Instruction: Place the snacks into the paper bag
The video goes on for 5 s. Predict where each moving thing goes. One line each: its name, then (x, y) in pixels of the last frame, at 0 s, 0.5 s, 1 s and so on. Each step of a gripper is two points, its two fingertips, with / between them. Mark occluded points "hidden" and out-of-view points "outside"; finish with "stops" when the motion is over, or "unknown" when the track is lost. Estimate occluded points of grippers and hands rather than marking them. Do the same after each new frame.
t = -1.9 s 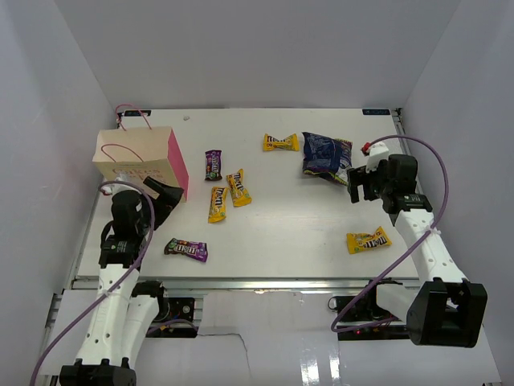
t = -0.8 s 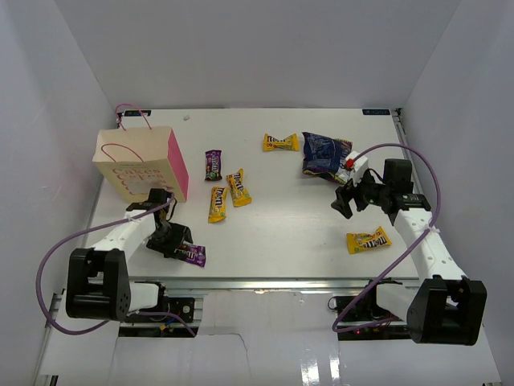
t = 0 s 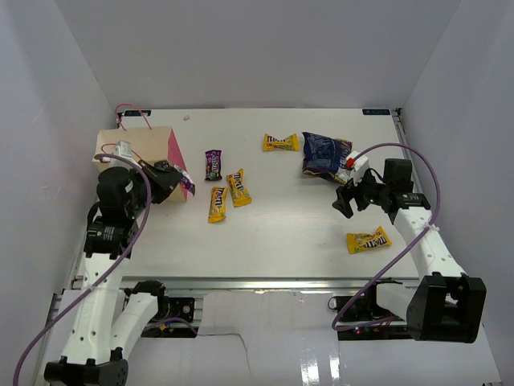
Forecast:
purple M&M's packet: (177, 175) (165, 141) (150, 136) (137, 136) (130, 141) hidden hidden hidden hidden hidden hidden
yellow M&M's packet: (369, 240) (369, 240) (369, 240) (369, 240) (369, 240) (369, 240) (370, 240) (365, 235) (355, 223) (321, 182) (271, 142)
tan and pink paper bag: (141, 164) (141, 164) (134, 165) (126, 166) stops
robot's left gripper: (180, 174)/(180, 174) (155, 110)/(155, 110) (143, 136)/(143, 136) (136, 127)/(136, 127) (120, 130)/(120, 130) (123, 135)/(141, 114) (180, 139)/(196, 132) (242, 193)/(258, 188) (268, 204)/(284, 198) (288, 199)/(303, 202) (246, 207)/(264, 216)
robot's right gripper: (333, 204)/(349, 188) (333, 201)/(349, 185) (334, 199)/(351, 183) (334, 200)/(351, 183) (334, 199)/(351, 183) (336, 198)/(354, 184) (353, 248)/(359, 227) (364, 254)/(363, 235) (343, 225)/(344, 221) (318, 185)/(319, 183) (260, 125)/(261, 122)

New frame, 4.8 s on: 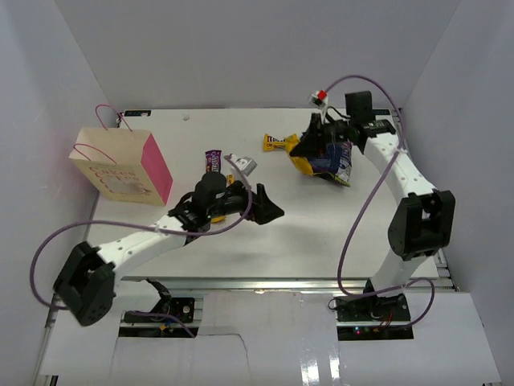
yellow M&M's packet: (299, 155) (219, 119) (143, 119) (135, 128) (134, 134) (124, 145) (130, 137) (132, 135) (135, 142) hidden hidden
robot's left gripper: (268, 203)/(284, 212) (221, 224)/(241, 223) (212, 244)/(231, 236) (212, 245)/(230, 236) (213, 246)/(231, 238) (213, 246)/(231, 238) (213, 247)/(231, 239) (213, 248)/(232, 239) (215, 247)/(233, 238) (219, 231)/(241, 224) (203, 208)/(226, 202)
robot's right gripper: (289, 154)/(290, 151) (208, 116)/(210, 113) (135, 116)/(137, 111) (130, 128)/(134, 124) (128, 130)/(132, 127) (117, 142)/(121, 138) (121, 139)/(130, 128) (118, 144)/(133, 126) (120, 145)/(138, 122) (157, 125)/(166, 108) (324, 146)/(339, 130)

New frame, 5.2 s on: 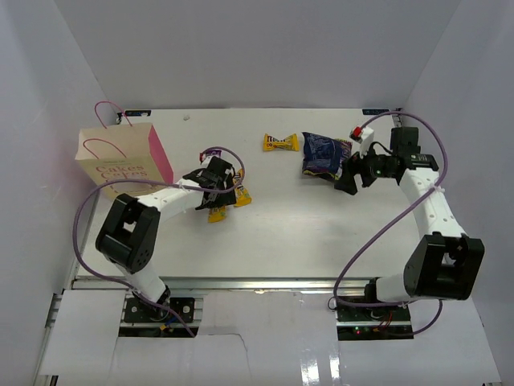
yellow M&M's packet: (218, 204) (213, 184) (174, 126) (120, 116) hidden hidden hidden hidden hidden hidden hidden
robot's left gripper: (206, 205)/(228, 201) (214, 198)/(218, 198) (144, 99)/(149, 96) (121, 126)/(125, 122) (122, 136)/(139, 117) (213, 159)/(230, 151) (211, 178)/(231, 170) (201, 185)/(220, 175) (207, 197)/(223, 183) (224, 200)/(238, 186) (234, 199)/(243, 189)
robot's right gripper: (333, 185)/(348, 171) (328, 193)/(342, 177) (325, 197)/(337, 182) (324, 195)/(337, 179) (324, 195)/(337, 180) (327, 194)/(343, 187) (279, 199)/(289, 190) (235, 191)/(250, 186) (241, 192)/(241, 192) (246, 192)/(246, 192) (245, 196)/(245, 196)

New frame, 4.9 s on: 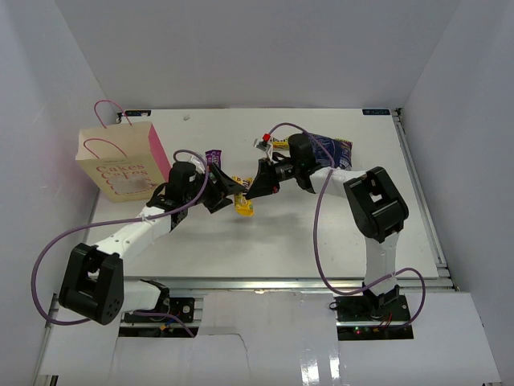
yellow M&M's packet: (243, 196) (243, 195) (218, 172) (150, 131) (127, 139) hidden hidden hidden hidden hidden hidden
yellow M&M's packet: (281, 142) (281, 142) (281, 142) (281, 142) (281, 142) (281, 142) (281, 143) (279, 145) (285, 172) (282, 190) (277, 192)
robot's left gripper: (232, 200)/(244, 188) (241, 191)/(243, 189) (216, 166)/(218, 165) (138, 126)/(139, 124) (111, 138)/(111, 136) (113, 147)/(118, 122) (135, 128)/(149, 109) (178, 154)/(189, 141) (233, 180)/(247, 166) (256, 185)/(271, 172) (266, 182)/(269, 180)
robot's right gripper: (245, 196)/(245, 196) (245, 196)/(245, 196) (241, 187)/(242, 181) (266, 171)/(279, 162) (279, 167)/(295, 159) (286, 158)/(307, 145) (277, 154)/(284, 134) (279, 151)/(280, 145) (284, 174)/(285, 174) (281, 191)/(281, 191) (279, 191)/(279, 191)

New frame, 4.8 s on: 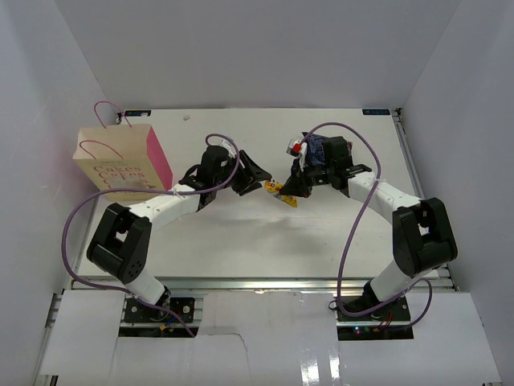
yellow M&M's packet: (280, 192) (273, 192) (216, 152) (144, 116) (123, 126) hidden hidden hidden hidden hidden hidden
purple M&M's packet: hidden hidden hidden (213, 165) (213, 165) (213, 165) (213, 165) (216, 168) (236, 187) (253, 202) (255, 204)
robot's left gripper: (261, 185)/(271, 176) (268, 180)/(268, 180) (202, 141)/(202, 141) (122, 102)/(122, 102) (108, 126)/(108, 126) (118, 130)/(137, 108) (141, 134)/(163, 127) (151, 149)/(172, 143) (187, 180)/(196, 169) (236, 202)/(247, 188) (250, 193)/(251, 192)
robot's right gripper: (280, 191)/(280, 191) (279, 191)/(280, 189) (280, 182)/(287, 168) (282, 179)/(291, 166) (279, 175)/(289, 162) (232, 158)/(249, 152) (211, 160)/(228, 158) (216, 171)/(218, 170) (242, 189)/(242, 189) (255, 208)/(255, 207) (256, 207)/(256, 205)

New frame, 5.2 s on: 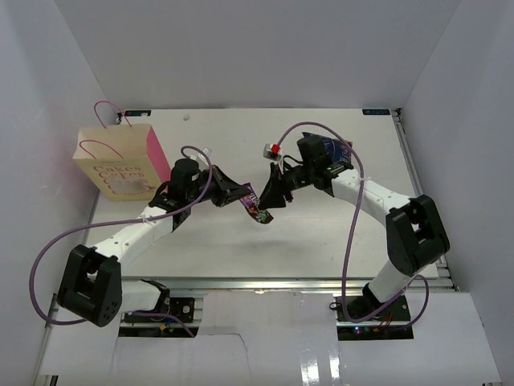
purple M&M's packet: (255, 204) (174, 137) (124, 131) hidden hidden hidden hidden hidden hidden hidden hidden
dark blue snack bag: (327, 158) (327, 158) (327, 158) (327, 158) (326, 159) (313, 171) (294, 189) (288, 187) (285, 184) (283, 185) (269, 188)
robot's left gripper: (249, 191)/(249, 191) (155, 117)/(155, 117) (106, 121)/(106, 121) (101, 130)/(115, 104) (182, 133)/(194, 119) (252, 187)/(266, 172) (269, 183)/(282, 167) (258, 176)/(276, 171) (265, 167)/(274, 190) (291, 178)/(293, 187) (283, 182)/(283, 182)
robot's right gripper: (258, 207)/(259, 200) (279, 181)/(288, 162) (288, 183)/(299, 165) (313, 177)/(325, 155) (332, 179)/(337, 162) (322, 173)/(322, 173) (306, 182)/(306, 182) (300, 178)/(300, 178) (296, 173)/(296, 173) (292, 174)/(292, 174) (289, 175)/(293, 164)

